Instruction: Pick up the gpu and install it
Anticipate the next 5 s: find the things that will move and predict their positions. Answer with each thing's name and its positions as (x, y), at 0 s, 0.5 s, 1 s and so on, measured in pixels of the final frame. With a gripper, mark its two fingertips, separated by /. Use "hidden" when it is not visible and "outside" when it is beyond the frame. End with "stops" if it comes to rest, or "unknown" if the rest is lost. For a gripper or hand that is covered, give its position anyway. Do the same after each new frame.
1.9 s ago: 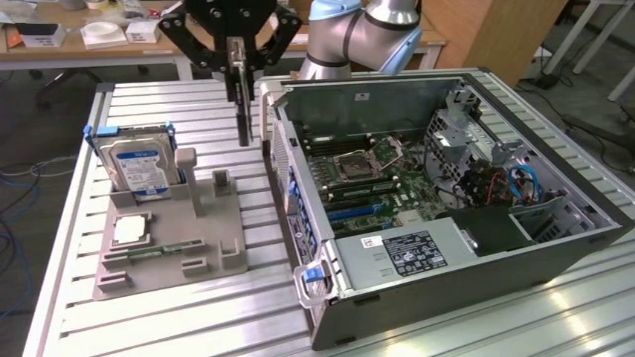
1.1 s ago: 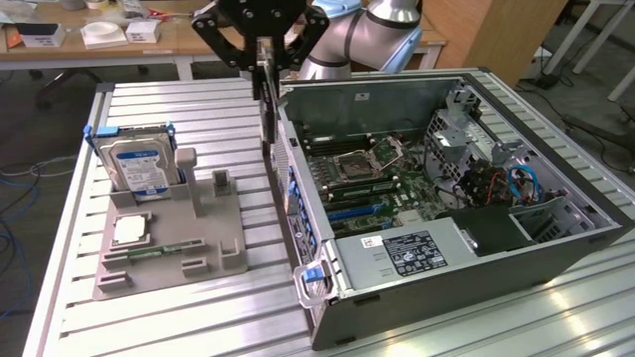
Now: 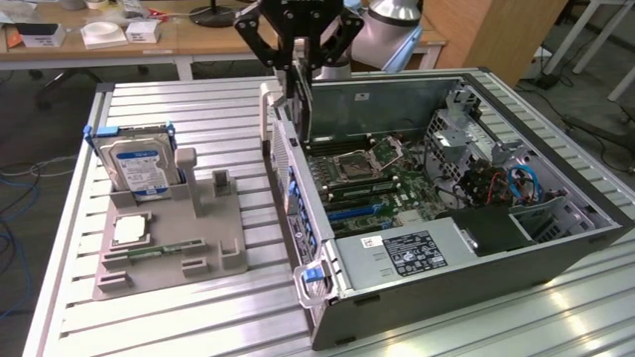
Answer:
graphics card: (300, 90) (316, 89) (327, 88) (336, 88) (350, 87) (362, 87) (374, 86) (386, 85) (395, 84) (401, 84) (401, 84)
gripper: (304, 96)/(290, 97) (317, 95)/(304, 96) (329, 94)/(316, 95) (338, 94)/(326, 95) (350, 93)/(337, 94) (363, 92)/(350, 93) (375, 91)/(363, 92) (388, 90)/(376, 91) (399, 90)/(388, 90) (406, 89)/(394, 90) (406, 89)/(394, 90)

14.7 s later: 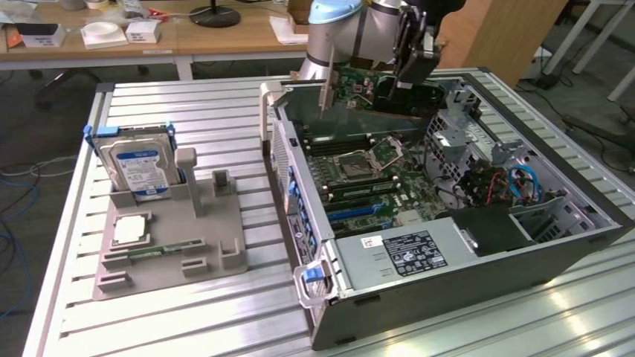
graphics card: (382, 92) (382, 93) (382, 95) (383, 97) (385, 98) (389, 100) (389, 103) (388, 108) (387, 113) (385, 120) (384, 126)
gripper: (394, 93)/(395, 101) (393, 94)/(395, 101) (392, 94)/(395, 101) (392, 94)/(396, 102) (396, 94)/(400, 102) (400, 96)/(405, 104) (400, 100)/(405, 107) (399, 105)/(403, 112) (397, 109)/(401, 117) (395, 114)/(399, 122) (395, 121)/(399, 129)

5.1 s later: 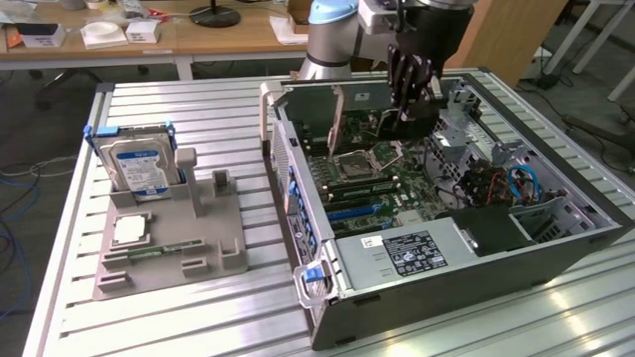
graphics card: (384, 127) (383, 130) (381, 134) (380, 138) (379, 141) (378, 147) (377, 151) (376, 156) (375, 161) (373, 165) (372, 169)
gripper: (394, 122)/(399, 130) (392, 125)/(396, 133) (390, 130)/(394, 137) (389, 134)/(393, 142) (388, 135)/(392, 143) (388, 142)/(393, 149) (385, 148)/(389, 155) (383, 152)/(386, 160) (383, 156)/(387, 164) (386, 161)/(390, 169) (383, 165)/(387, 173)

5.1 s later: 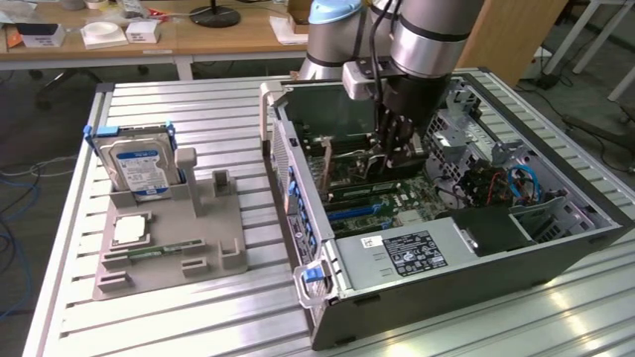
graphics card: (372, 170) (370, 172) (370, 175) (369, 177) (367, 179) (367, 181) (366, 182) (364, 183) stops
gripper: (382, 165)/(386, 173) (380, 168)/(383, 176) (380, 172)/(384, 180) (378, 174)/(381, 182) (376, 176)/(380, 184) (376, 177)/(380, 185) (375, 178)/(379, 186) (372, 180)/(376, 188) stops

